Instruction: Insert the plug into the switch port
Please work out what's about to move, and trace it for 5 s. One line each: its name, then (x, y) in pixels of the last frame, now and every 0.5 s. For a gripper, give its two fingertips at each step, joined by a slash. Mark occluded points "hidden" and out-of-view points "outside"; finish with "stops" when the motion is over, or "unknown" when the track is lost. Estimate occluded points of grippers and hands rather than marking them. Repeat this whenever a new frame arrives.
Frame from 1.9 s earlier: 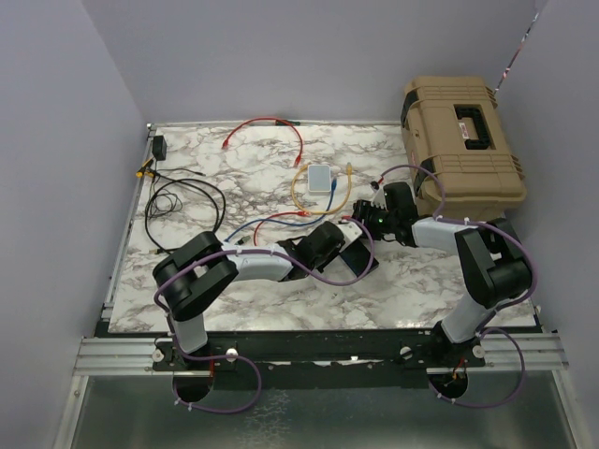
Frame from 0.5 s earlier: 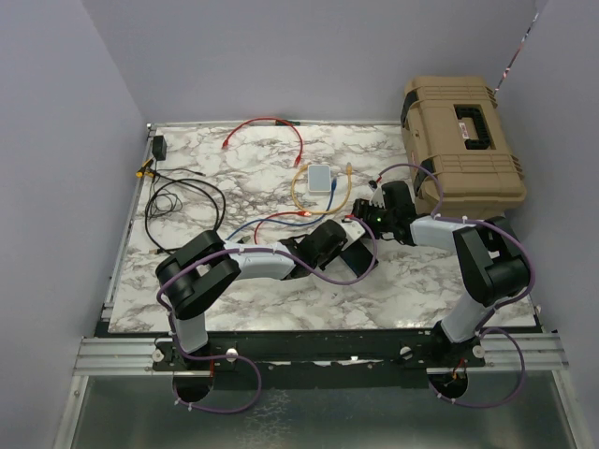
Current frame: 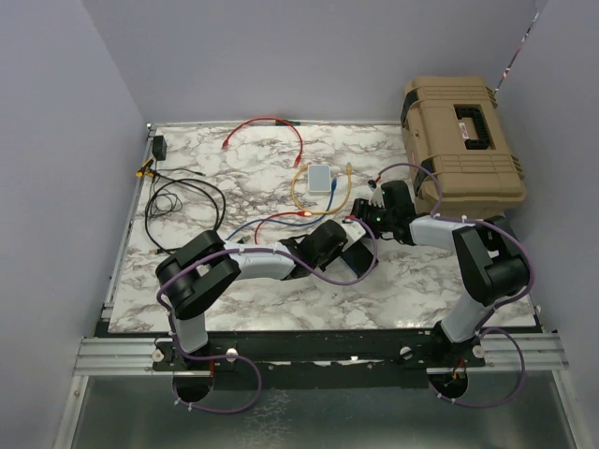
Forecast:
robot's left gripper: (326, 249)/(327, 251) (327, 247)/(328, 249) (327, 248)/(328, 250) (326, 248)/(328, 250) (326, 248)/(327, 250) (326, 247)/(327, 248) (326, 246)/(327, 248) (327, 246)/(329, 247) (328, 243)/(334, 249) (321, 244)/(335, 256) (318, 258)/(328, 267)

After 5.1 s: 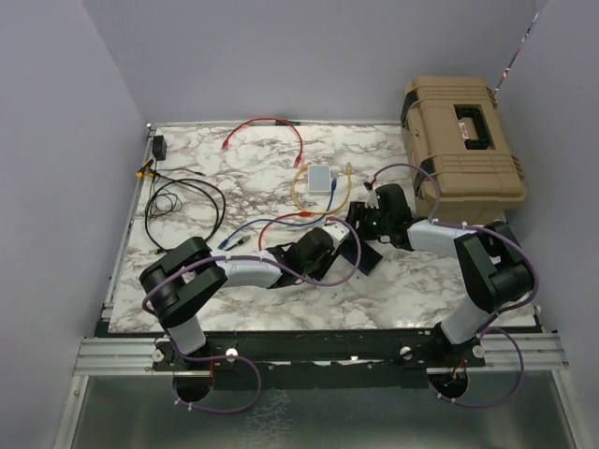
robot's left gripper: (319, 259)/(327, 266) (326, 257)/(328, 259) (327, 256)/(327, 256) (327, 254)/(327, 254) (321, 247)/(321, 247) (323, 247)/(323, 247) (323, 245)/(323, 245) (324, 243)/(324, 243) (323, 249)/(323, 249) (319, 250)/(326, 257) (317, 243)/(326, 250)
robot's right gripper: (339, 233)/(354, 233) (337, 232)/(350, 233) (338, 232)/(348, 232) (338, 231)/(348, 231) (337, 231)/(346, 230) (335, 230)/(345, 229) (334, 228)/(343, 227) (332, 226)/(341, 224) (335, 230)/(344, 229) (333, 232)/(342, 231) (330, 236)/(338, 235)

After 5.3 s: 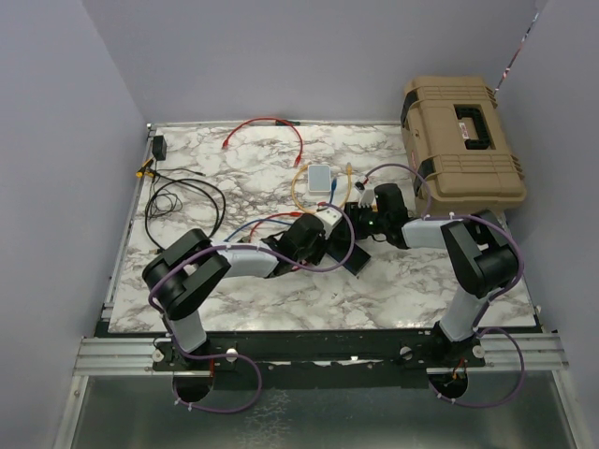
red ethernet cable: (285, 241) (283, 248) (283, 250) (283, 249) (288, 240) (291, 233) (293, 232) (293, 232) (293, 232) (294, 232) (297, 229)
yellow ethernet cable: (321, 191) (321, 191) (321, 191) (321, 191) (321, 191) (321, 191) (321, 191) (321, 191) (321, 191) (324, 189) (341, 175)
robot's left gripper: (315, 242)/(325, 249) (314, 249)/(322, 256) (310, 253)/(320, 261) (315, 258)/(316, 259) (323, 250)/(324, 251) (324, 245)/(328, 249) (305, 215)/(330, 235) (263, 217)/(295, 225) (254, 216)/(287, 222) stops
robot's right gripper: (329, 236)/(338, 235) (327, 240)/(335, 239) (327, 240)/(335, 239) (327, 240)/(335, 239) (333, 234)/(342, 234) (347, 227)/(364, 232) (367, 210)/(391, 215) (352, 180)/(370, 182) (346, 175)/(357, 176) (352, 166)/(353, 166) (369, 117)/(370, 117)

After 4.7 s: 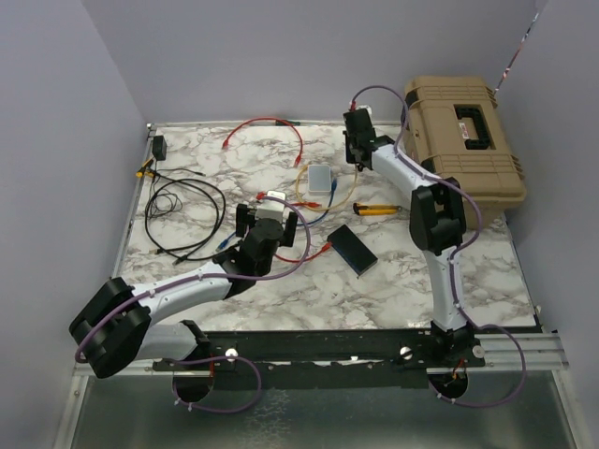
yellow ethernet cable: (326, 188) (352, 166) (347, 193) (343, 217) (324, 270) (302, 284) (296, 283) (290, 282) (285, 280) stops
robot's left gripper: (252, 214)/(285, 220) (250, 213)/(284, 218) (248, 214)/(282, 218) (247, 214)/(281, 217) (253, 213)/(287, 217) (272, 219)/(303, 226) (291, 248)/(317, 259) (301, 260)/(324, 270) (315, 266)/(323, 270) (316, 266)/(316, 266) (309, 264)/(309, 264)
robot's right gripper: (356, 156)/(357, 156) (376, 100)/(377, 100) (363, 163)/(364, 163) (366, 162)/(367, 162) (342, 241)/(343, 241) (327, 243)/(328, 243) (327, 245)/(328, 245) (325, 247)/(326, 248) (321, 248)/(322, 248) (321, 245)/(325, 246) (328, 240)/(336, 242)

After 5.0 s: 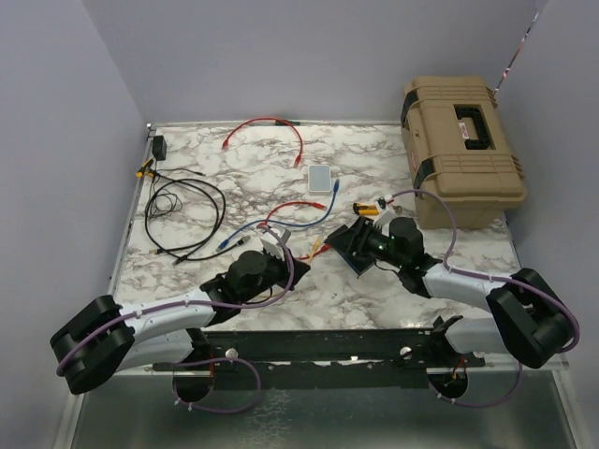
robot's left gripper: (310, 265)/(310, 265) (316, 270)/(316, 270) stops

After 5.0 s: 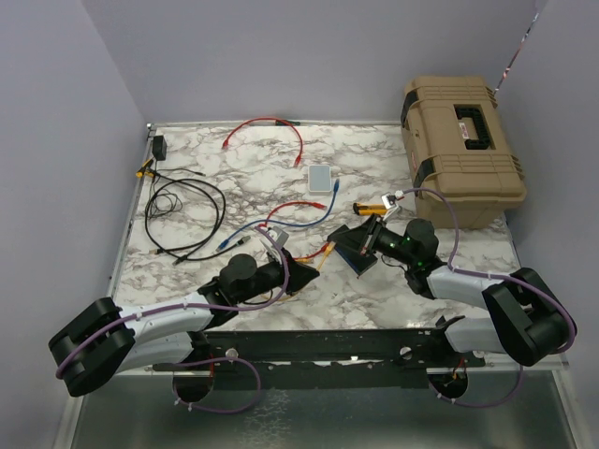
yellow ethernet cable: (290, 277) (313, 294) (313, 295) (314, 295) (314, 295) (313, 294) (310, 292) (297, 283) (292, 271) (292, 263) (294, 260)
robot's left gripper: (319, 271)/(319, 271) (313, 257)/(323, 264) (325, 261)/(339, 270) (347, 272)/(361, 282) (350, 279)/(359, 284) (345, 277)/(354, 283) (349, 281)/(351, 282) (329, 275)/(330, 276) (325, 266)/(326, 267) (329, 259)/(330, 260) (328, 257)/(329, 258)
robot's right gripper: (332, 237)/(333, 237) (334, 239)/(334, 239) (347, 228)/(351, 229) (367, 222)/(395, 230) (368, 227)/(397, 234) (369, 227)/(397, 234) (368, 227)/(397, 234) (357, 234)/(385, 239) (350, 235)/(375, 239) (345, 238)/(367, 241) (344, 239)/(363, 241)

